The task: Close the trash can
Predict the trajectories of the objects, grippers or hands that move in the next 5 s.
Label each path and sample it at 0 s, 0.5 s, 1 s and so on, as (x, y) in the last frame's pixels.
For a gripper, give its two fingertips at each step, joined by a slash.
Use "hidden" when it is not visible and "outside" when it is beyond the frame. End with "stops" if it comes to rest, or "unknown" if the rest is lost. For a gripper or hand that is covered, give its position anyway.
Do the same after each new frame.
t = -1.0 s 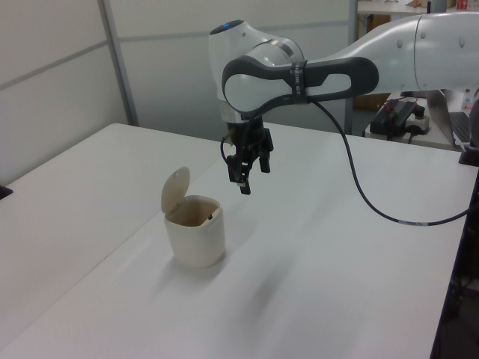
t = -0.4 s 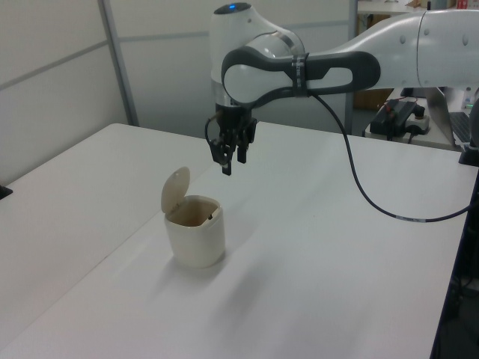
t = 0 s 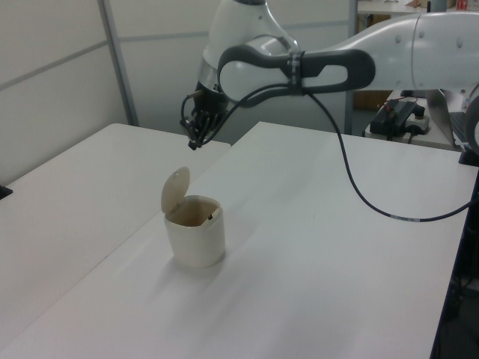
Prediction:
cream trash can lid: (175, 190) (175, 190) (180, 192) (189, 205) (193, 210) stops
gripper: (198, 145)/(192, 148) (169, 167)/(168, 167) (178, 182)/(177, 182) (198, 202)/(197, 202) (208, 212)/(207, 212) (208, 207)/(208, 207) (217, 183)/(214, 185) (242, 175)/(227, 187) (249, 171)/(229, 190) (248, 176)/(229, 196) (249, 177)/(229, 196)

